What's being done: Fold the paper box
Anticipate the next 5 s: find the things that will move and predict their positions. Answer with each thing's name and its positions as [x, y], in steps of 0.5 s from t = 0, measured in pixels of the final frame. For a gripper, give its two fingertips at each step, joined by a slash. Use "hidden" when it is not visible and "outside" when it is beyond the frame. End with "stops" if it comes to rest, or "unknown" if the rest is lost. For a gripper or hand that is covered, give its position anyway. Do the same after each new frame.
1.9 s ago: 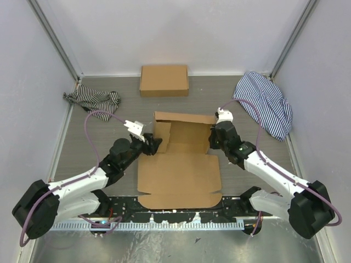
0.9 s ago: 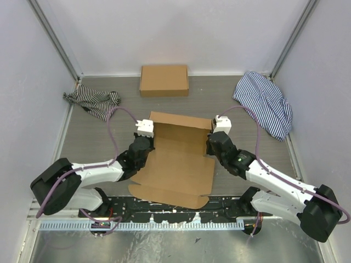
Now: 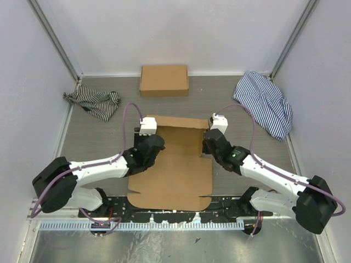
brown paper box with hinged lid: [172, 161] [169, 159] [167, 158] [167, 158] [167, 158] [168, 149] [170, 136] [165, 140] [158, 149] [151, 157] [157, 144]
robot's left gripper: [140, 132]/[147, 132] [130, 135]/[141, 134] [127, 144]/[138, 144] [116, 147]/[128, 146] [112, 150]/[123, 150] [108, 151]/[119, 151] [108, 152]/[119, 151] [111, 151]/[122, 150] [112, 151]/[123, 150] [110, 153]/[121, 152] [112, 153]/[120, 152]
robot's right gripper: [204, 142]/[205, 142] [197, 137]/[198, 137] [193, 135]/[202, 136] [180, 123]/[195, 115] [168, 133]/[178, 120] [167, 119]/[169, 116] [198, 106]/[199, 106] [194, 153]/[202, 156] [176, 124]/[186, 120] [173, 141]/[179, 135] [178, 141]/[178, 141]

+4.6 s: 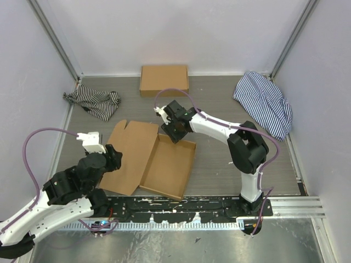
brown paper box with hinged lid: [149, 159] [160, 138] [170, 116] [171, 123] [169, 137] [168, 138] [168, 139] [165, 140] [167, 143] [168, 145] [169, 147]
robot's left gripper: [110, 153]/[121, 152] [114, 152]/[120, 152] [123, 147]/[128, 146] [119, 138]/[130, 136] [122, 123]/[132, 118] [126, 125]/[133, 120] [128, 126]/[135, 121] [131, 123]/[135, 120] [139, 122]/[141, 121] [144, 122]/[145, 122] [145, 123]/[146, 122]
robot's right gripper: [174, 141]/[178, 137] [181, 140]/[182, 140] [207, 133]/[207, 133] [200, 148]/[200, 148] [188, 122]/[207, 125] [200, 113]/[213, 119] [195, 113]/[202, 116] [193, 113]/[193, 113] [190, 115]/[190, 115] [185, 122]/[189, 121] [176, 126]/[184, 125]

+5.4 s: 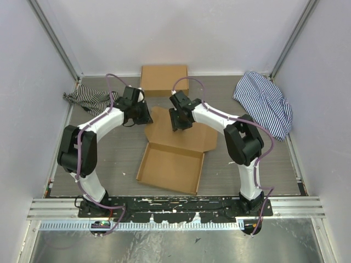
brown paper box with hinged lid: [175, 150] [176, 148] [176, 145] [174, 138] [174, 130] [174, 129] [174, 129] [174, 124] [173, 119] [173, 114] [171, 115]
robot's left gripper: [150, 122]/[152, 121] [147, 123]/[147, 123] [147, 121]/[147, 121] [142, 117]/[142, 117] [141, 111]/[141, 111] [141, 111]/[141, 111] [141, 111]/[141, 111] [132, 107]/[141, 107] [123, 89]/[136, 90] [125, 93]/[139, 95] [124, 94]/[138, 98]
robot's right gripper: [175, 130]/[183, 129] [197, 114]/[209, 116] [202, 122]/[213, 126] [205, 113]/[215, 115] [211, 104]/[221, 105] [208, 101]/[216, 101] [206, 105]/[208, 105] [209, 100]/[209, 100] [209, 99]/[209, 99] [203, 107]/[203, 106] [204, 103]/[204, 103]

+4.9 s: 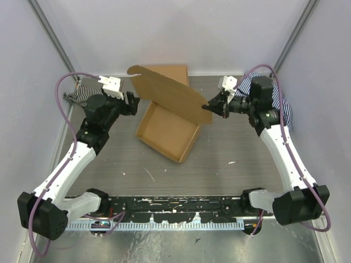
brown paper box with hinged lid: [171, 115] [171, 118] [169, 121] [166, 121] [167, 122] [168, 122] [167, 121] [165, 117] [168, 120] [166, 123] [165, 123]
robot's left gripper: [124, 94]/[139, 98] [123, 95]/[137, 99] [120, 100]/[135, 103] [114, 99]/[130, 99] [125, 93]/[135, 94] [132, 84]/[140, 87] [139, 85]/[142, 87] [138, 85]/[138, 85] [132, 91]/[132, 91] [131, 102]/[131, 102] [129, 103]/[129, 103]
robot's right gripper: [203, 105]/[203, 105] [204, 105]/[204, 105] [202, 109]/[202, 109] [200, 108]/[200, 108] [200, 109]/[200, 108] [200, 109]/[200, 109] [199, 109]/[199, 108] [198, 105]/[198, 104] [200, 109]/[197, 97] [220, 99]/[220, 91] [205, 41]/[212, 30]

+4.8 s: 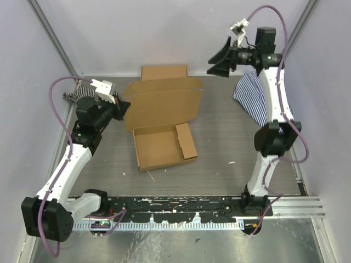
brown paper box with hinged lid: [164, 123] [169, 123] [179, 122] [181, 123] stops
robot's left gripper: [129, 103]/[129, 103] [133, 104]/[133, 104] [143, 102]/[143, 102] [146, 102]/[146, 102] [149, 105]/[149, 105] [148, 104]/[148, 104] [148, 106]/[148, 106] [147, 107]/[147, 107] [146, 107]/[146, 107] [147, 110]/[147, 110] [147, 106]/[147, 106]
robot's right gripper: [208, 71]/[209, 62] [225, 44]/[245, 48] [213, 98]/[225, 100] [202, 140]/[217, 141] [202, 143]/[212, 143] [207, 146]/[207, 146] [208, 145]/[208, 145] [206, 147]/[208, 147] [204, 146]/[215, 145] [205, 117]/[220, 116] [211, 97]/[226, 93]

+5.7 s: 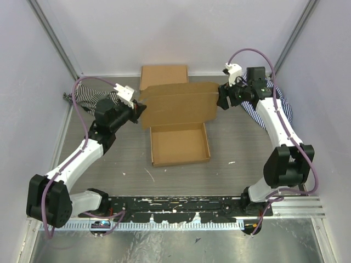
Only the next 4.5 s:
brown paper box with hinged lid: [179, 123] [179, 123] [177, 124] [176, 130] [175, 144] [176, 152] [177, 156] stops
robot's left gripper: [145, 105]/[145, 105] [145, 105]/[145, 105] [143, 105]/[143, 105] [146, 109]/[146, 109] [144, 126]/[144, 126] [146, 137]/[146, 137] [147, 144]/[147, 144] stops
robot's right gripper: [217, 104]/[229, 97] [209, 104]/[217, 98] [209, 102]/[211, 101] [206, 114]/[207, 114] [206, 130]/[207, 130] [209, 140]/[210, 140] [209, 147]/[210, 147] stops

